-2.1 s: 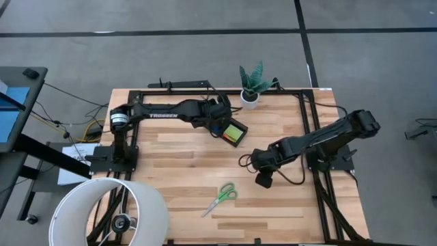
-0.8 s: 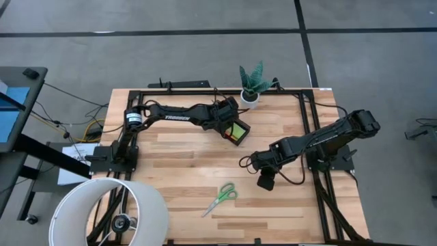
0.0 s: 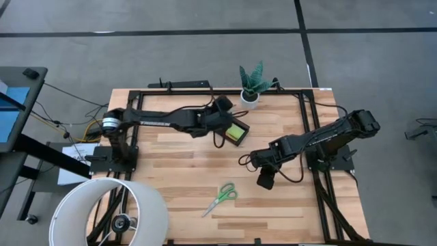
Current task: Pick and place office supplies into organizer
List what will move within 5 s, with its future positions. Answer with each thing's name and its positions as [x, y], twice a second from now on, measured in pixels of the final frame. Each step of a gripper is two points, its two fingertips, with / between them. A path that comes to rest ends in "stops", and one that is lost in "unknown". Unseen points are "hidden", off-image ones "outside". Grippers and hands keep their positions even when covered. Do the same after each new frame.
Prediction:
green-handled scissors: [221, 198] [221, 198] [221, 198] [221, 198] [221, 198] [221, 192] [229, 135] [232, 95] [225, 91] [222, 95] [222, 102]
robot's left gripper: [221, 101]/[216, 105] [225, 143]/[227, 151] [230, 171]/[232, 179] [229, 181]/[230, 188] [225, 180]/[227, 188] [227, 184]/[227, 185] [233, 130]/[233, 131] [235, 77]/[235, 77] [225, 76]/[225, 76] [217, 85]/[217, 85] [218, 87]/[218, 87]
robot's right gripper: [264, 177]/[264, 175] [255, 182]/[254, 180] [253, 167]/[253, 165] [250, 155]/[250, 153] [248, 153]/[248, 151] [249, 155]/[248, 153] [244, 151]/[244, 149] [247, 144]/[246, 141] [245, 136]/[245, 134] [244, 131]/[244, 129] [245, 139]/[244, 137]

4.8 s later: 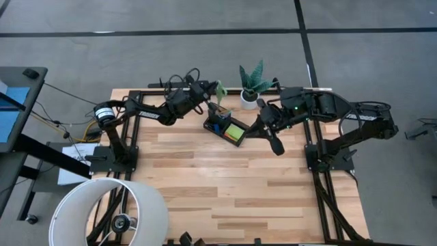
green-handled scissors: [221, 97] [225, 109] [227, 109] [227, 103] [226, 112] stops
robot's left gripper: [217, 83]/[217, 83] [223, 96]/[223, 96] [224, 94]/[227, 98] [218, 82]/[224, 90] [223, 99]/[226, 105] [219, 98]/[223, 106] [204, 100]/[208, 110] [172, 117]/[175, 126] [169, 121]/[169, 130] [167, 124]/[166, 133] [167, 123]/[169, 131]
robot's right gripper: [244, 136]/[244, 133] [245, 139]/[244, 137] [248, 145]/[247, 143] [255, 141]/[254, 138] [260, 156]/[258, 153] [261, 159]/[259, 156] [268, 161]/[266, 159] [275, 152]/[274, 149] [275, 135]/[274, 134] [280, 147]/[279, 145] [273, 129]/[274, 128]

